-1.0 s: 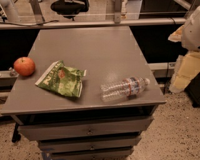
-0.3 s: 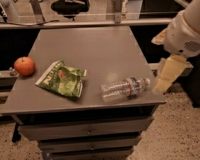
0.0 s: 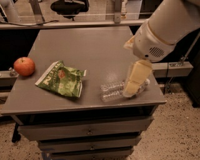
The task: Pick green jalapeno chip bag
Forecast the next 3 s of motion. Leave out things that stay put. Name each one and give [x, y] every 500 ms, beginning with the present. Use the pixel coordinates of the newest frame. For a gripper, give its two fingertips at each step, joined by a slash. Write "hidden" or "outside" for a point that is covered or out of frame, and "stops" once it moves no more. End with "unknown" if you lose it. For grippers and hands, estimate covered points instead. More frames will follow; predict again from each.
green jalapeno chip bag: [62, 80] [62, 80] [62, 80] [62, 80] [62, 80] [62, 78] [65, 72]
robot gripper: [127, 95]/[124, 47] [93, 98]/[94, 51] [69, 99]/[73, 54] [57, 96]/[62, 59] [57, 90]/[61, 66] [60, 83]/[63, 70] [63, 74]/[64, 68]

